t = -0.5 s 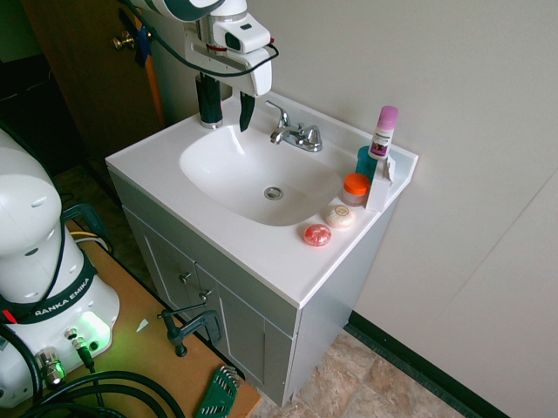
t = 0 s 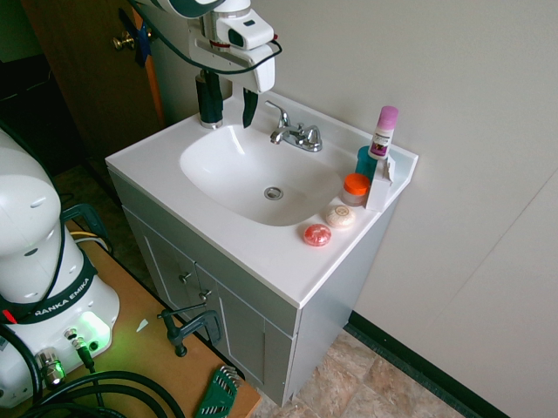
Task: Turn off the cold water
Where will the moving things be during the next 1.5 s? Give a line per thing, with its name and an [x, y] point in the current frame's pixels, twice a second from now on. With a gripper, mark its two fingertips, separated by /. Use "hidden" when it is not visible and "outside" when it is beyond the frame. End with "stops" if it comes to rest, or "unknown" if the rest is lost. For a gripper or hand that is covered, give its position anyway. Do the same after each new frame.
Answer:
gripper: [249, 124]/[223, 108] [294, 126]/[272, 112] [318, 144]/[297, 130] [336, 155]/[315, 141]

